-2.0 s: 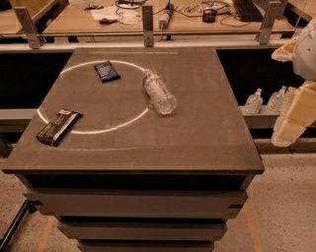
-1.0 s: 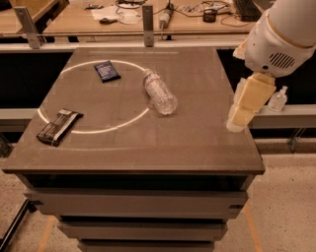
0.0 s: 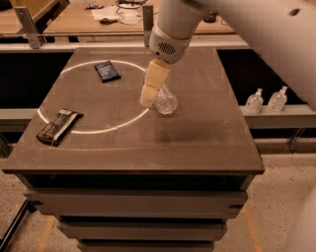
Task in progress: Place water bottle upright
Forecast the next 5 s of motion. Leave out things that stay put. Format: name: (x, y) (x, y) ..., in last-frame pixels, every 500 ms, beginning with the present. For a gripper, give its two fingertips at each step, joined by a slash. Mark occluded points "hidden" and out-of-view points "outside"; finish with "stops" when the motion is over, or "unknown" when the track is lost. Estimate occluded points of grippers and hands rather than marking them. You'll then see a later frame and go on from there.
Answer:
clear plastic water bottle: (159, 92) (159, 92) (159, 92) (159, 92) (159, 92) (159, 92) (159, 92) (159, 92) (156, 93) (159, 90) (163, 82)
robot gripper: (145, 104)/(150, 94) (134, 102)/(144, 90) (129, 101)/(147, 87) (128, 102)/(152, 86) (128, 102)/(156, 86) (129, 101)/(162, 87) (128, 102)/(164, 88) (133, 101)/(159, 88) (137, 97)/(153, 85) (141, 94)/(154, 82) (144, 86)/(156, 74)

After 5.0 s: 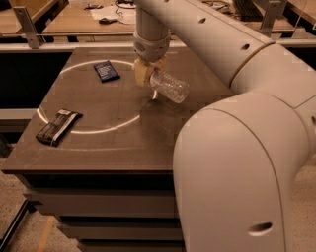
clear plastic water bottle: (163, 82) (165, 79) (167, 80) (182, 82) (197, 83) (209, 82) (213, 82) (212, 77) (214, 69) stops
robot gripper: (144, 86)/(156, 74) (145, 81)/(155, 71) (147, 82)/(155, 71) (162, 80)/(169, 68) (178, 79)/(184, 66) (193, 75)/(197, 62) (198, 73)/(202, 60) (198, 69)/(201, 56) (201, 62)/(204, 49) (204, 65)/(206, 50) (203, 65)/(205, 50)

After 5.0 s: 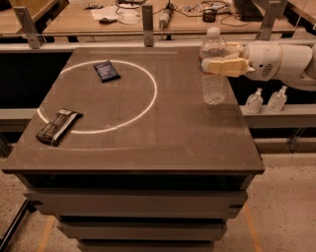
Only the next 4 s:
clear plastic water bottle: (214, 67) (214, 69) (213, 75) (216, 84) (218, 98) (218, 101) (223, 103) (223, 103) (223, 100)
robot gripper: (203, 65)/(205, 50) (204, 67)/(205, 52) (202, 72)/(204, 58) (205, 82)/(207, 66) (208, 99)/(209, 80) (209, 110)/(210, 90) (217, 129)/(209, 81) (244, 134)/(227, 70) (262, 127)/(245, 58)

